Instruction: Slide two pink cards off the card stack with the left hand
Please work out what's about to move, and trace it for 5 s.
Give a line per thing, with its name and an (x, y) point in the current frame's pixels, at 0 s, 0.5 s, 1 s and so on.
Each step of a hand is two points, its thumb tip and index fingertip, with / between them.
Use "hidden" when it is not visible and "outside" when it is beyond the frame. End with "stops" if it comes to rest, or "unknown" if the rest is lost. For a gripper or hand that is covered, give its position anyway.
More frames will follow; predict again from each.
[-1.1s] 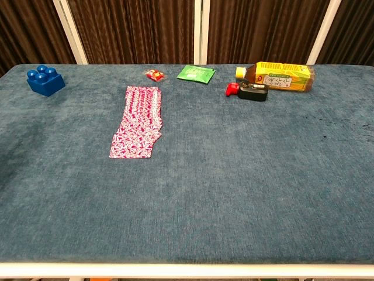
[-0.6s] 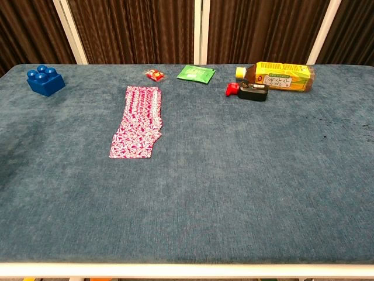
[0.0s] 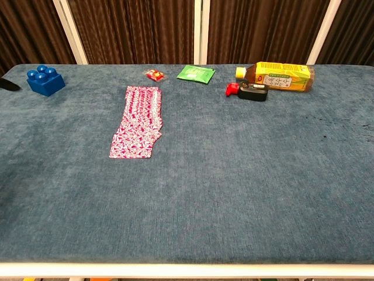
pink patterned card: (131, 147) (131, 147) (131, 147) (129, 147) (105, 146) (71, 141) (63, 139) stops
pink patterned card: (133, 143) (133, 143) (133, 143) (132, 143) (129, 143) (127, 142) (127, 142) (127, 142) (128, 144) (135, 156) (155, 184)
left robot hand: (0, 120)/(20, 89) (73, 160)/(102, 133) (99, 166)/(127, 143) (102, 168)/(129, 146) (79, 169)/(106, 147) (48, 160)/(74, 140) (46, 148)/(72, 127) (84, 155)/(110, 133) (101, 161)/(125, 142) (106, 176)/(133, 154) (121, 205)/(152, 183)

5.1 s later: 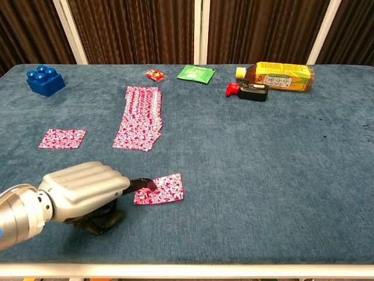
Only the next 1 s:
left robot hand: (124, 211)/(156, 189) (95, 150)/(126, 123) outside

